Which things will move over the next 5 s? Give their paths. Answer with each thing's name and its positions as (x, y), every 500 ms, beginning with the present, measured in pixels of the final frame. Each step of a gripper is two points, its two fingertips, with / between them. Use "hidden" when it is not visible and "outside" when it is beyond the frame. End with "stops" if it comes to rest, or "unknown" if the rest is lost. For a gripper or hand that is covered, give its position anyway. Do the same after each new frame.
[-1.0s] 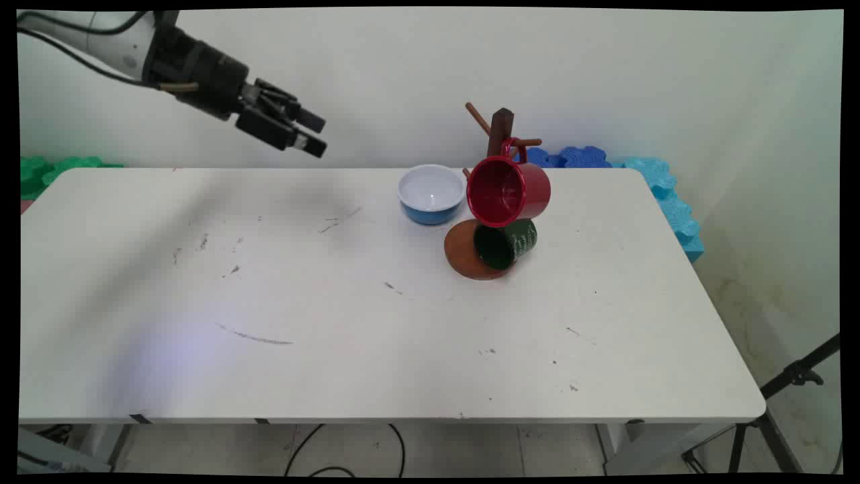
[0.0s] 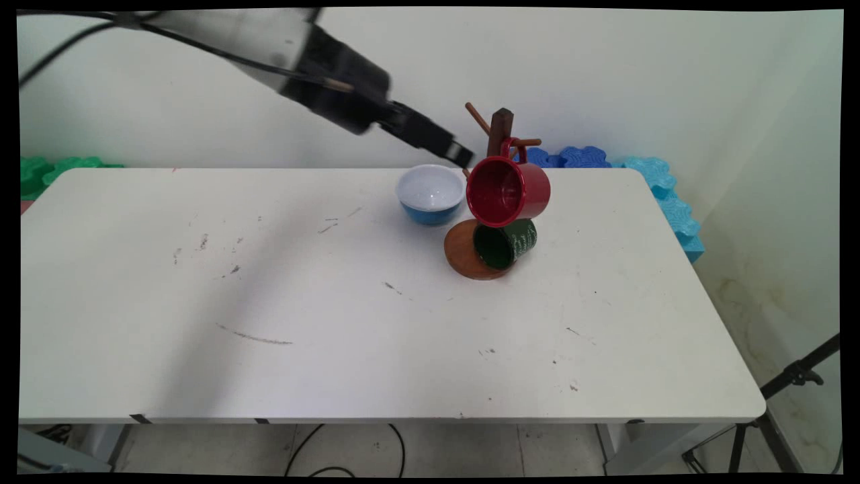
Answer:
red mug: (508, 187) (508, 187) (508, 187) (508, 187) (508, 187) (508, 187) (509, 187) (514, 186) (516, 182) (526, 174) (533, 168)
black robot gripper: (469, 163)/(472, 156) (522, 188)/(512, 179) (555, 210)/(539, 195) (563, 220)/(546, 205) (568, 224)/(549, 208) (574, 227)/(551, 210) (567, 223)/(544, 205) (549, 213)/(533, 196) (544, 209)/(536, 198) (555, 201)/(548, 192) (565, 196)/(556, 188)

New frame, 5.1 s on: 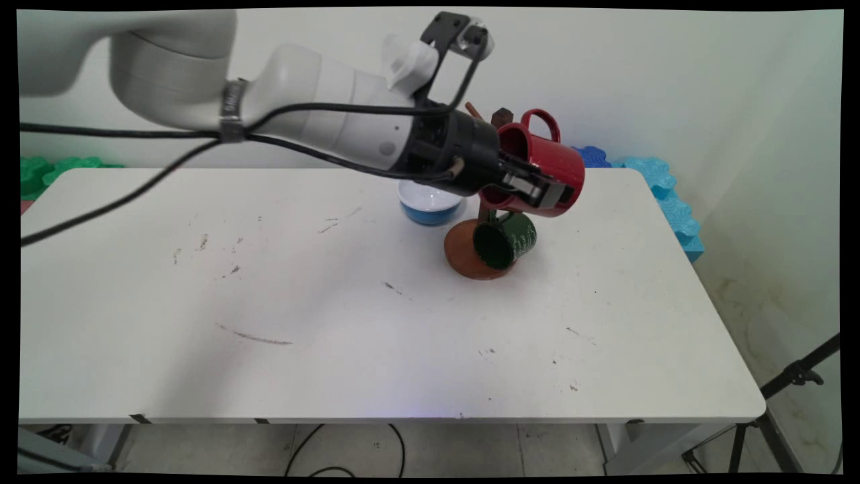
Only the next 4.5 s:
red mug: (533, 167) (474, 171) (399, 161) (349, 166) (335, 178) (339, 193) (354, 205) (361, 214) (365, 221) (370, 228)
black robot gripper: (567, 196)/(558, 188) (497, 212)/(494, 201) (408, 200)/(410, 190) (351, 202)/(354, 191) (335, 211)/(339, 200) (340, 225)/(343, 214) (353, 235)/(355, 224) (358, 242)/(361, 232) (361, 248)/(364, 238) (364, 254)/(368, 244)

